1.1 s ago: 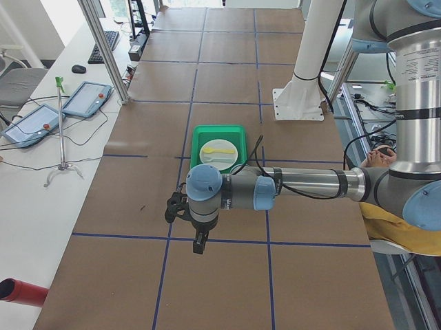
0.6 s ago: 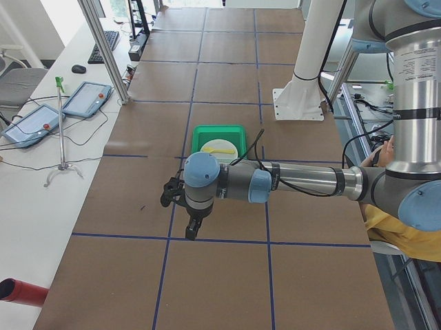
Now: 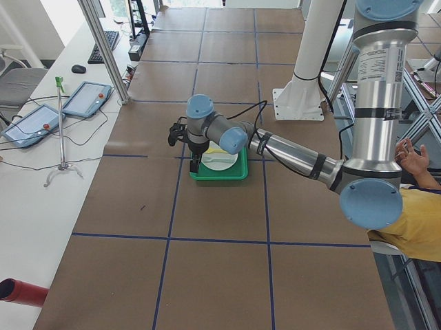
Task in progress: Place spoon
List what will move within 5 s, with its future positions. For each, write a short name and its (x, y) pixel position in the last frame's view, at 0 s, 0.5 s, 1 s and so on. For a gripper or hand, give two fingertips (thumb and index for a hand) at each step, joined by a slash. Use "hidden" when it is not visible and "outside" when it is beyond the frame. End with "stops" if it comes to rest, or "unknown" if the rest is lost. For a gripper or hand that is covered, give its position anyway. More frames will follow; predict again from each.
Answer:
yellow plastic spoon: (218, 151) (218, 151) (218, 151) (218, 151) (218, 151) (218, 151) (214, 144) (212, 138) (215, 137) (216, 138) hidden
black robot gripper: (194, 173)/(194, 169) (203, 162)/(203, 159) (212, 152)/(212, 149) (214, 153)/(214, 150) (217, 154)/(217, 151) (217, 153)/(217, 151) (214, 146)/(214, 144) (213, 140)/(213, 138) (213, 138)/(213, 136) (208, 139)/(208, 136) (192, 171)/(193, 168)
human hand on the left: (398, 146)/(405, 140) (398, 147)/(406, 140) (398, 149)/(407, 141) (397, 148)/(412, 145) (397, 147)/(417, 148) (395, 149)/(413, 151) (399, 152)/(416, 152) (403, 154)/(419, 153) stops
human hand on the right: (423, 146)/(409, 140) (424, 146)/(411, 139) (426, 146)/(413, 138) (425, 147)/(411, 143) (425, 148)/(409, 148) (417, 156)/(404, 154) (417, 157)/(406, 156) (420, 157)/(409, 157) (422, 157)/(412, 157) (422, 157)/(412, 157) (421, 153)/(413, 157)

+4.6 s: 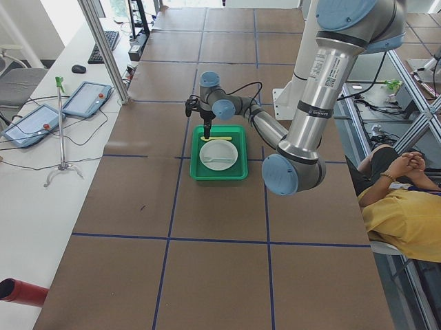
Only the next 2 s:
black robot gripper: (207, 139)/(207, 136) (190, 177)/(190, 173) (182, 210)/(183, 205) (197, 231)/(197, 227) (212, 252)/(212, 248)

